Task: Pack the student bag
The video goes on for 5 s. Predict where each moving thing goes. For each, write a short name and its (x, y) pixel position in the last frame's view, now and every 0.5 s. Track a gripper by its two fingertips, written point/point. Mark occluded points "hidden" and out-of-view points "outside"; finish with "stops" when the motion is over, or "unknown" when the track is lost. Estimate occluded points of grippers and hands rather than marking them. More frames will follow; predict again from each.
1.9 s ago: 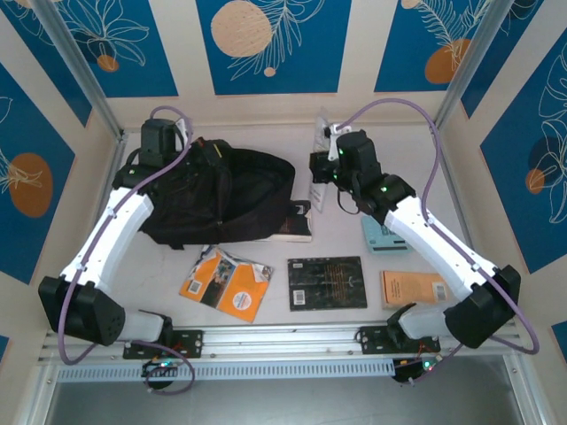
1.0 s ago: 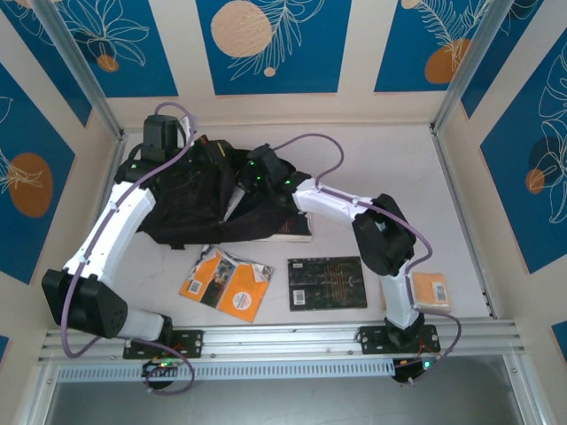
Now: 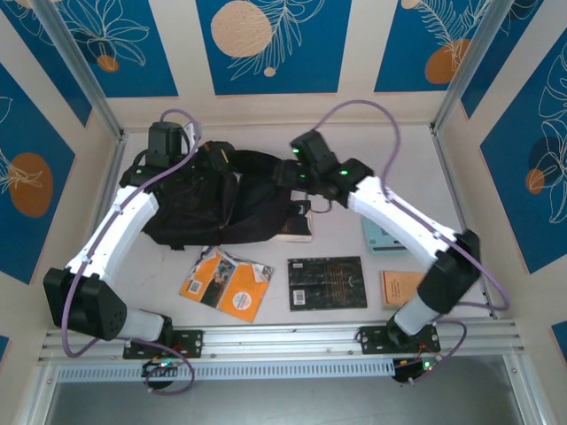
black backpack: (215, 195) (216, 197) (216, 197) (216, 197) (216, 196) (217, 196) (225, 197) (234, 199) (237, 207) stops
white and grey book: (225, 193) (225, 193) (225, 193) (225, 193) (225, 193) (225, 193) (230, 195) (236, 197) (239, 206) stops
light blue calculator: (384, 234) (384, 234) (384, 234) (384, 233) (384, 229) (386, 209) (352, 196) (317, 183) (296, 189) (265, 196) (244, 202)
robot's left gripper: (227, 158)/(227, 158) (232, 165)/(232, 165) (232, 164)/(232, 164) (232, 164)/(232, 164) (232, 164)/(232, 164) (235, 161)/(235, 161) (240, 157)/(241, 157) (242, 155)/(242, 155) (257, 176)/(257, 176) (254, 175)/(254, 175) (253, 164)/(253, 164)
robot's right gripper: (283, 175)/(299, 179) (388, 232)/(394, 249) (388, 245)/(390, 261) (388, 244)/(388, 258) (389, 242)/(389, 246) (394, 225)/(395, 227) (365, 197)/(367, 199) (335, 192)/(337, 192) (314, 189)/(317, 190) (292, 201)/(294, 202) (252, 201)/(254, 203)

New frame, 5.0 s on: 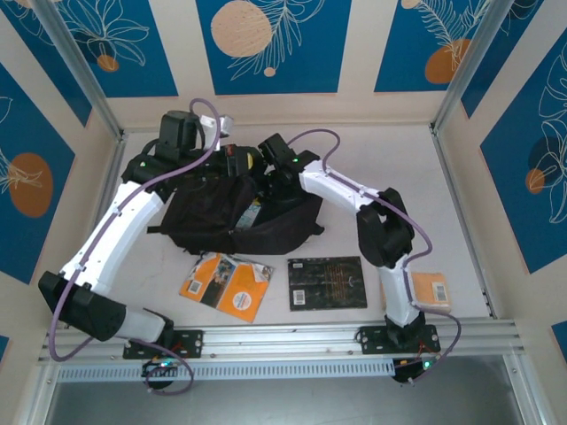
black backpack: (239, 204) (233, 199) (227, 193) stops
white and grey book: (237, 204) (231, 197) (227, 189) hidden hidden hidden hidden hidden hidden hidden hidden
orange and teal book: (227, 283) (227, 283) (227, 283) (227, 283) (227, 283) (227, 283) (227, 283) (227, 283) (227, 283) (230, 277) (235, 271)
robot's left gripper: (254, 161)/(254, 161) (250, 157)/(250, 157) (212, 145)/(212, 145) (231, 153)/(231, 153) (243, 168)/(247, 167) (232, 180)/(254, 174) (223, 222)/(250, 223) (184, 262)/(213, 250) (179, 270)/(206, 255) (190, 274)/(213, 260) (197, 280)/(218, 265)
robot's right gripper: (246, 200)/(248, 202) (221, 183)/(232, 192) (244, 167)/(265, 175) (307, 200)/(330, 207) (377, 258)/(391, 275) (347, 259)/(367, 271) (326, 262)/(348, 268) (261, 275)/(280, 277) (254, 282)/(273, 289) (251, 276)/(268, 283) (259, 258)/(273, 265)

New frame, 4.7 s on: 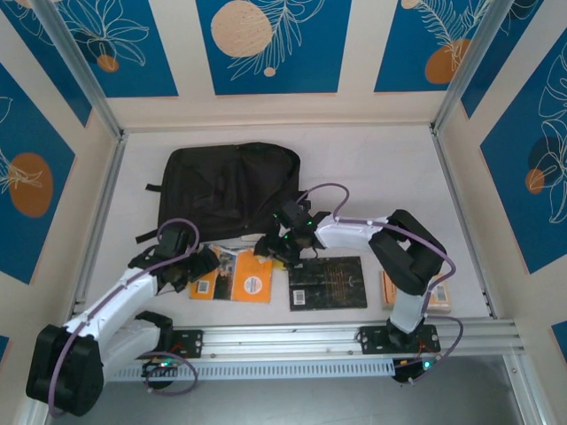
orange and teal book: (232, 274) (237, 270) (242, 266) (250, 260) (268, 253) (272, 251) (269, 249) (265, 229) (258, 199) (260, 197) (262, 197)
robot's left gripper: (195, 277)/(216, 263) (196, 281)/(217, 267) (194, 281)/(216, 266) (192, 248)/(218, 239) (239, 255)/(264, 281) (263, 250)/(277, 282) (277, 258)/(277, 259) (254, 229)/(256, 231) (238, 198)/(240, 197) (242, 200)/(243, 198) (241, 204)/(241, 201)
robot's right gripper: (257, 259)/(272, 266) (260, 261)/(270, 267) (262, 262)/(263, 263) (279, 248)/(279, 248) (299, 242)/(299, 242) (302, 241)/(302, 241) (303, 238)/(304, 240) (326, 215)/(336, 229) (304, 231)/(309, 245) (285, 213)/(284, 228) (296, 202)/(293, 210)

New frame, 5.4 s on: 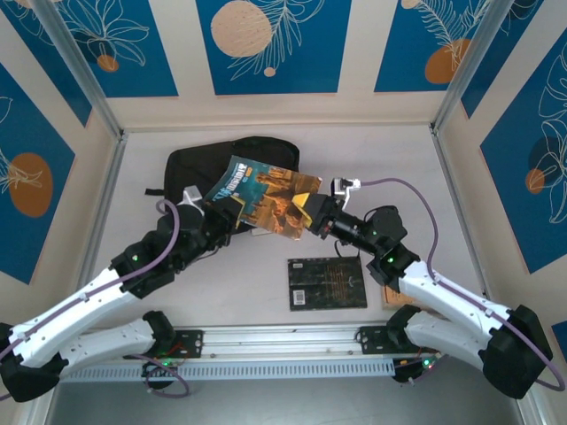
black backpack: (231, 189) (231, 189) (231, 189) (231, 189) (231, 189) (231, 189) (231, 189) (231, 189) (231, 189) (232, 191) (235, 205)
orange and teal book: (264, 197) (280, 190) (288, 206) (290, 211) (290, 205) (295, 203) (323, 219) (342, 240) (343, 246) (341, 242) (328, 227)
robot's left gripper: (245, 206)/(245, 203) (232, 220)/(240, 201) (237, 211)/(244, 201) (254, 208)/(254, 207) (254, 203)/(255, 202) (253, 200)/(253, 199) (239, 203)/(260, 196) (269, 165)/(296, 167) (284, 167)/(298, 169) (273, 159)/(273, 159) (235, 177)/(236, 177)
robot's right gripper: (294, 199)/(293, 205) (307, 200)/(306, 202) (315, 219)/(315, 220) (318, 223)/(318, 224) (324, 208)/(321, 214) (319, 205)/(318, 206) (347, 223)/(348, 224) (359, 241)/(360, 242) (358, 246)/(360, 247) (358, 241)/(360, 241) (349, 224)/(350, 225)

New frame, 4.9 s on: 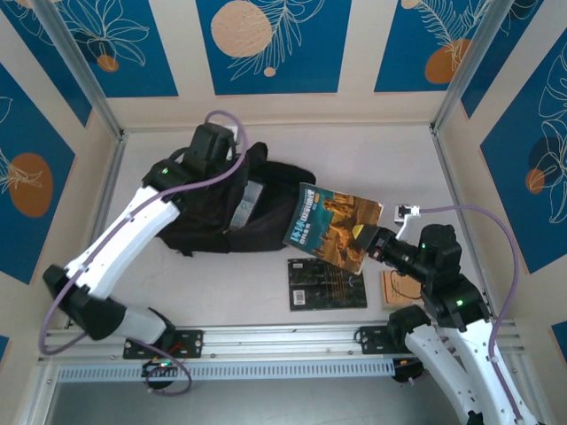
black backpack: (236, 203) (234, 212) (233, 220) (232, 225) (232, 223) (232, 221) (229, 220) (229, 221) (222, 221) (202, 223) (199, 224)
white and grey book: (236, 202) (230, 213) (223, 224) (221, 229) (224, 224) (225, 221) (223, 219) (225, 219) (219, 219) (201, 219) (200, 220)
orange and teal book: (333, 228) (308, 225) (283, 223) (261, 217) (243, 212) (229, 211) (229, 216) (246, 226) (239, 227) (219, 234) (218, 236)
robot's left gripper: (244, 164)/(245, 164) (231, 196)/(231, 196) (230, 206)/(230, 206) (233, 198)/(233, 198) (238, 189)/(238, 189) (242, 187)/(242, 187) (234, 186)/(234, 186) (225, 191)/(226, 191) (212, 186)/(213, 186) (170, 180)/(171, 180) (160, 183)/(160, 183)
robot's right gripper: (353, 230)/(355, 231) (331, 233)/(332, 235) (307, 236)/(308, 238) (286, 216)/(287, 218) (268, 208)/(268, 210) (242, 205)/(243, 207) (242, 201)/(253, 213) (274, 205)/(285, 213) (284, 214)/(291, 218) (306, 210)/(320, 216) (326, 223)/(340, 232)

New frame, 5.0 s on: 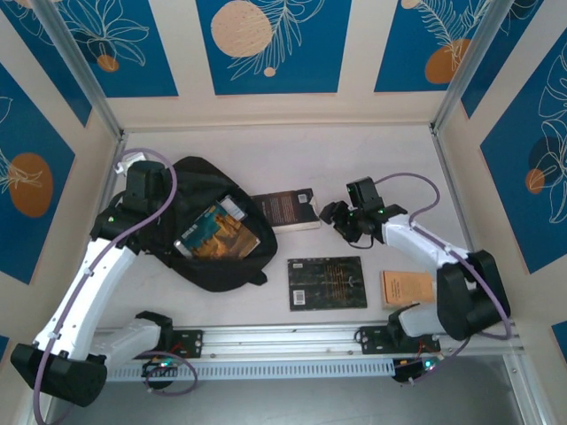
thick dark paperback: (283, 212) (283, 212) (279, 208) (278, 207) (278, 207) (278, 207) (298, 217) (316, 224) (323, 220) (330, 216) (332, 210)
robot's left gripper: (161, 184)/(162, 184) (174, 200)/(174, 199) (181, 201)/(181, 201) (204, 175)/(225, 174) (276, 163)/(297, 166) (291, 197)/(311, 198) (306, 211)/(325, 210) (338, 242)/(353, 242) (303, 239)/(319, 236) (308, 228)/(323, 225) (298, 200)/(313, 195)
robot's right gripper: (323, 219)/(335, 230) (311, 216)/(318, 229) (311, 211)/(313, 217) (322, 214)/(327, 220) (345, 205)/(353, 213) (365, 218)/(372, 227) (378, 212)/(384, 222) (378, 215)/(386, 226) (345, 184)/(357, 192) (341, 189)/(356, 198) (342, 195)/(357, 203)

